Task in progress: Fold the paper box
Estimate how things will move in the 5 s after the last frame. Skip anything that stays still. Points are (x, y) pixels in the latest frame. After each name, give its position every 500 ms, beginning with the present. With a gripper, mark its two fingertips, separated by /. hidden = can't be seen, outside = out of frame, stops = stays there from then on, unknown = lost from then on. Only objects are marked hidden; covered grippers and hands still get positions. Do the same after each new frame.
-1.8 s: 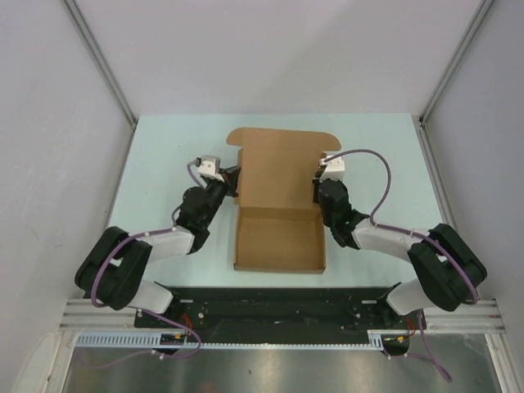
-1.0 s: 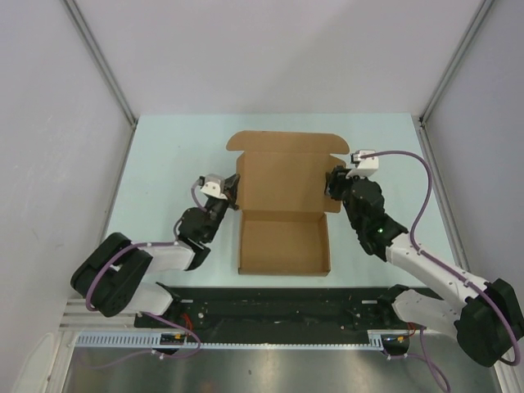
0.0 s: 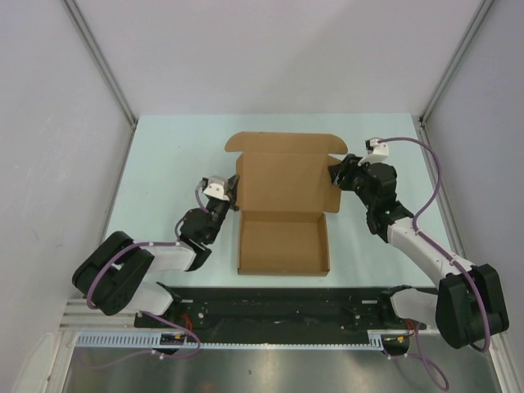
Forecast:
robot's left gripper: (238, 175)/(238, 175) (237, 175)/(237, 175) (228, 172)/(241, 175) (211, 150)/(225, 152) (222, 144)/(230, 148) (232, 152)/(236, 153) (224, 148)/(232, 151) (223, 153)/(231, 154) (238, 155)/(239, 155) (246, 154)/(246, 154) (241, 166)/(241, 166)
robot's right gripper: (330, 167)/(341, 168) (329, 170)/(333, 171) (331, 170)/(331, 170) (330, 170)/(330, 170) (329, 170)/(329, 170) stops

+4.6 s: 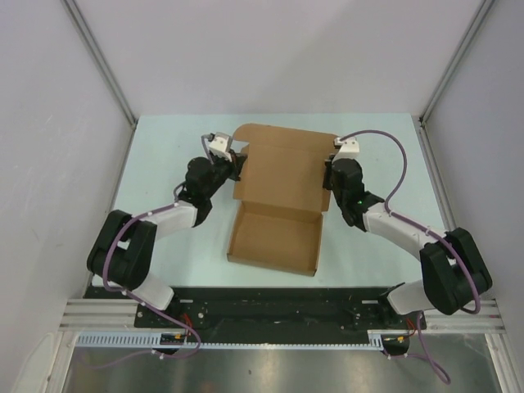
brown cardboard box: (281, 197) (281, 202) (281, 207) (282, 212) (281, 226) (283, 230) (288, 223) (286, 223) (283, 221) stops
robot's left gripper: (247, 155)/(247, 155) (241, 168)/(241, 168) (241, 175)/(241, 175) (241, 190)/(241, 190) (242, 205)/(242, 205) (244, 212)/(244, 212) (244, 220)/(244, 220) (238, 221)/(244, 222) (241, 227)/(250, 230) (243, 232)/(265, 244) (224, 236)/(250, 240)
robot's right gripper: (328, 170)/(328, 170) (325, 173)/(325, 173) (326, 181)/(326, 181) (325, 193)/(325, 193) (317, 214)/(324, 215) (306, 223)/(335, 221) (296, 233)/(328, 222) (312, 191)/(335, 187) (302, 202)/(306, 201) (303, 213)/(306, 212) (301, 216)/(302, 215)

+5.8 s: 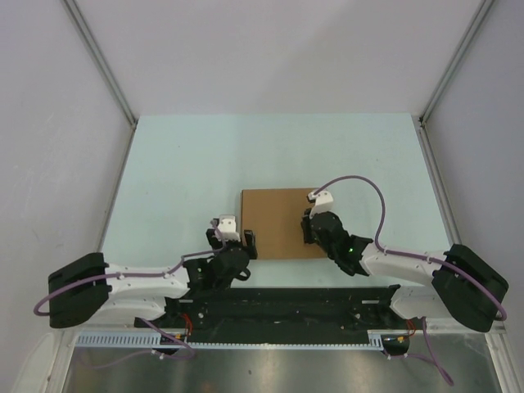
brown cardboard box: (282, 223) (283, 223) (284, 223) (285, 223) (286, 222) (287, 222) (287, 222) (286, 220) (275, 216) (270, 223) (269, 228)
robot's left gripper: (229, 234)/(252, 234) (233, 235)/(252, 232) (230, 232)/(251, 230) (224, 229)/(247, 225) (207, 216)/(231, 208) (200, 223)/(222, 214) (198, 229)/(220, 220) (198, 229)/(219, 220) (193, 220)/(214, 209) (188, 222)/(208, 211) (188, 219)/(205, 209)
robot's right gripper: (302, 223)/(303, 222) (308, 220)/(311, 220) (318, 215)/(326, 214) (320, 214)/(336, 213) (271, 255)/(287, 236) (277, 263)/(288, 244) (282, 267)/(289, 251) (285, 244)/(287, 241) (285, 229)/(285, 229) (277, 255)/(280, 246) (284, 228)/(296, 217)

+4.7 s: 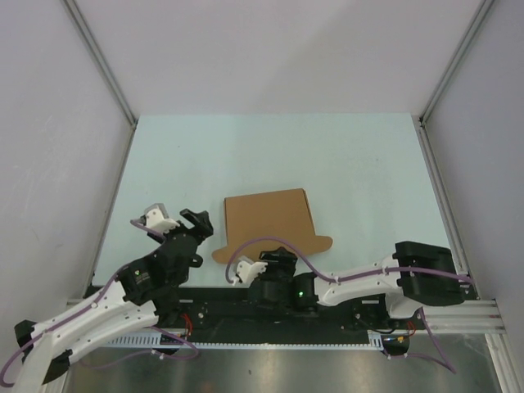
brown cardboard box: (269, 228) (269, 228) (269, 228) (269, 230) (269, 230) (269, 230) (271, 230) (274, 223) (279, 209) stops
robot's left gripper: (183, 223)/(204, 212) (210, 218)/(218, 214) (237, 230)/(238, 230) (235, 238)/(236, 238) (217, 223)/(225, 218) (209, 235)/(227, 226) (223, 235)/(232, 229) (231, 222)/(237, 219) (239, 199)/(246, 195) (234, 190)/(248, 183) (208, 198)/(220, 189)
robot's right gripper: (275, 261)/(281, 247) (305, 199)/(305, 199) (296, 228)/(296, 228) (296, 231)/(296, 231) (300, 209)/(314, 207) (307, 215)/(323, 216) (301, 215)/(314, 217) (305, 215)/(314, 218) (309, 200)/(319, 204) (313, 189)/(328, 192) (275, 233)/(288, 220)

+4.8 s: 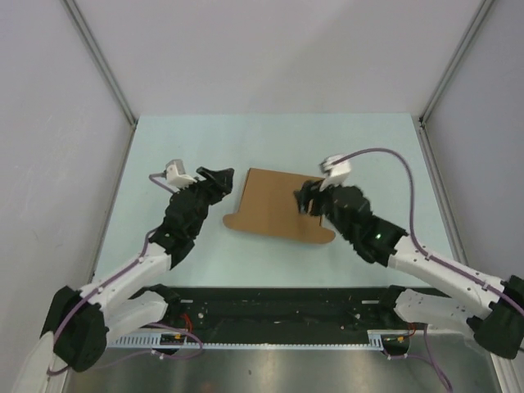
robot's left gripper: (217, 177)/(230, 169) (198, 215)/(210, 205) (194, 223)/(206, 213) (192, 224)/(204, 214) (192, 230)/(202, 219) (210, 234)/(213, 230) (206, 230)/(210, 226) (198, 226)/(202, 221) (212, 236)/(212, 235) (226, 229)/(227, 228) (237, 224)/(237, 223)
robot's right gripper: (294, 192)/(312, 187) (277, 243)/(286, 229) (275, 248)/(279, 237) (279, 236)/(279, 236) (277, 232)/(277, 232) (278, 244)/(278, 244) (275, 255)/(284, 239) (346, 183)/(360, 185) (349, 227)/(352, 229) (335, 231)/(337, 233) (325, 229)/(327, 230)

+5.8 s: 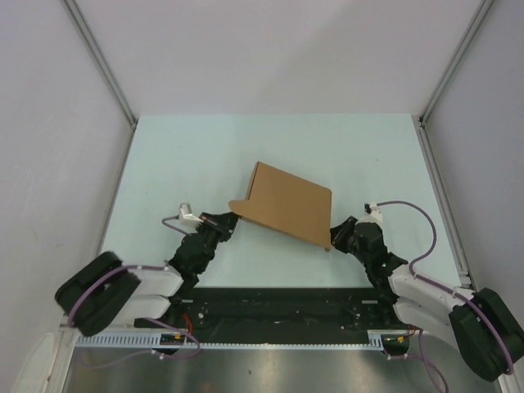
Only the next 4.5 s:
robot's left gripper: (239, 211)/(239, 211) (238, 210)/(238, 210) (235, 214)/(235, 214) (235, 226)/(236, 226) (236, 221)/(236, 221) (235, 212)/(235, 212) (234, 215)/(234, 215) (234, 220)/(235, 220) (236, 222)/(237, 222) (234, 220)/(239, 218)
robot's right gripper: (325, 231)/(327, 232) (326, 230)/(329, 231) (331, 217)/(333, 218) (331, 221)/(334, 222) (331, 220)/(335, 221) (331, 219)/(335, 221) (331, 219)/(339, 222) (333, 215)/(343, 220) (335, 210)/(346, 215) (337, 209)/(349, 215)

